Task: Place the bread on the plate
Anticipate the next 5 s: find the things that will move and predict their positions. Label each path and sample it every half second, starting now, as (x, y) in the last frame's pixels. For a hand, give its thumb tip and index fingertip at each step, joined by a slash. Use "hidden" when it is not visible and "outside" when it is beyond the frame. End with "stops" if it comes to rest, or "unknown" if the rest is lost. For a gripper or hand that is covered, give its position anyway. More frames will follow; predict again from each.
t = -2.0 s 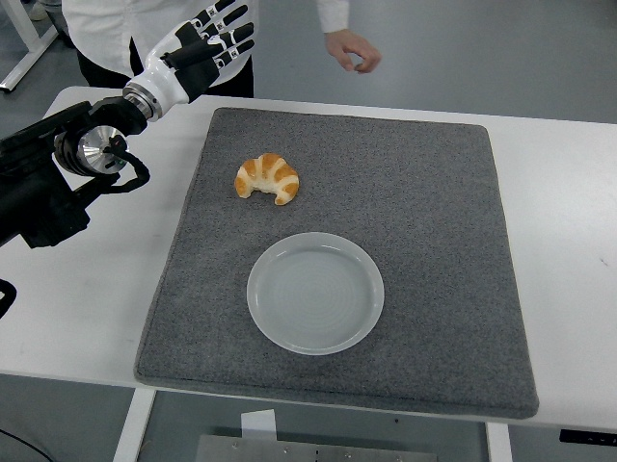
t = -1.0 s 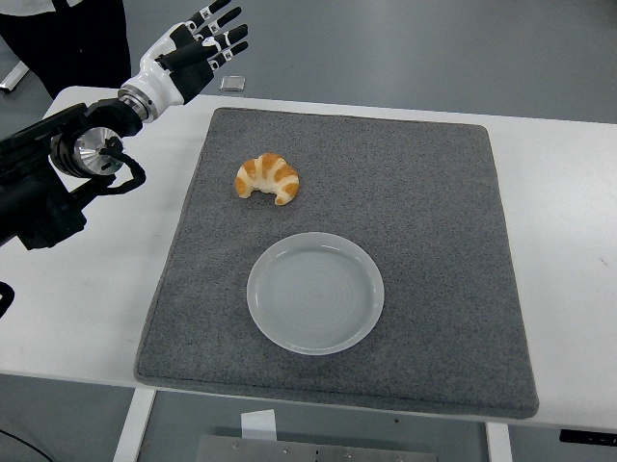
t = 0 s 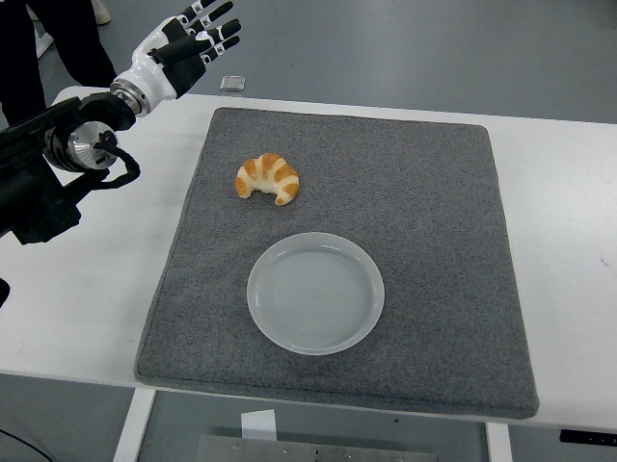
croissant bread: (268, 178) (268, 178) (268, 178) (268, 178) (268, 178) (268, 178) (268, 178) (268, 177) (258, 155) (235, 115) hidden
left black and white robot hand: (238, 24)/(218, 0) outside (251, 134)/(283, 56) (251, 181)/(280, 114) (264, 193)/(286, 127) (273, 197)/(290, 132) (275, 197)/(290, 143) (275, 194)/(290, 160) (264, 171)/(279, 140) (242, 130)/(255, 98) outside

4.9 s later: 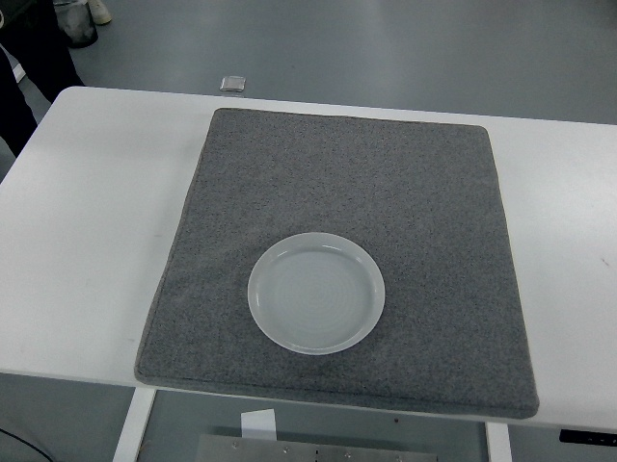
croissant bread: hidden (438, 4) (398, 113) (346, 238) (316, 289) (313, 291) (317, 294) (321, 286) (323, 278) (318, 276) (314, 275)
left black and white robot hand: outside (429, 8)/(472, 2) (393, 134)/(443, 107) (341, 249)/(384, 234) (313, 297)/(350, 284) (310, 300)/(346, 285) (314, 304)/(349, 288) (316, 302)/(360, 266) (316, 293)/(367, 232) (340, 215)/(376, 130) (334, 95)/(346, 35)

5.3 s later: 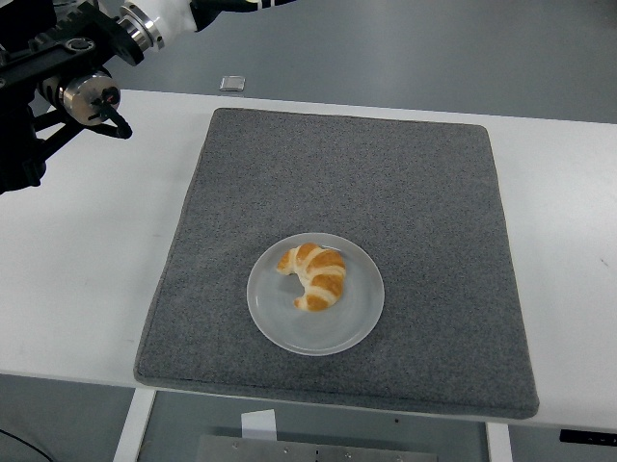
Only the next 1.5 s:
left black and white robot hand: (297, 0)/(289, 0) outside (242, 19)/(220, 0) (246, 28)/(221, 0)

